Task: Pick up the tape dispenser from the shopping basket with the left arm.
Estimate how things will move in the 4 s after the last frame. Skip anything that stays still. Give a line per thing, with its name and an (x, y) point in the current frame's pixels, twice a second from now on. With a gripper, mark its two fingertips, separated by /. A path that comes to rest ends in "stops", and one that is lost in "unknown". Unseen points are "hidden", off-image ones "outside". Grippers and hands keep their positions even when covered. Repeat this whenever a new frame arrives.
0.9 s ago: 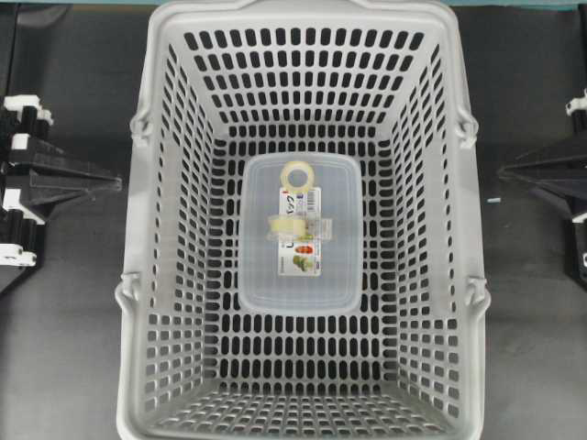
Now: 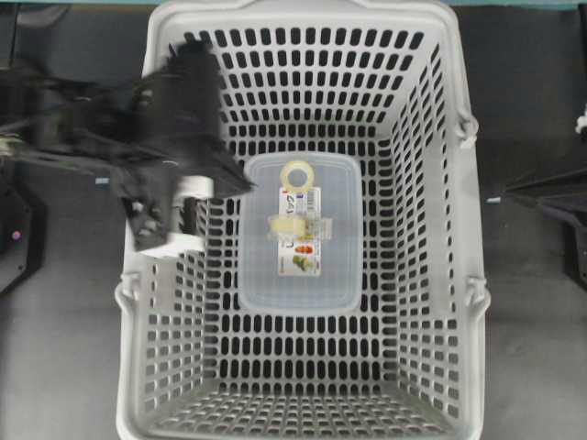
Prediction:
clear tape dispenser: (299, 228) (299, 228) (299, 228) (299, 228) (299, 228) (302, 226) (317, 205) (320, 201) (322, 198)
left gripper: (253, 183)/(251, 190) (278, 165)/(271, 204) (297, 174)/(292, 233) (295, 189)/(291, 246) (288, 202)/(285, 252) (288, 215)/(286, 237) (299, 193)/(296, 217) (301, 188)/(299, 213) (303, 185)/(300, 210)
right gripper: (503, 188)/(503, 194) (512, 172)/(519, 202) (515, 158)/(526, 216) stops

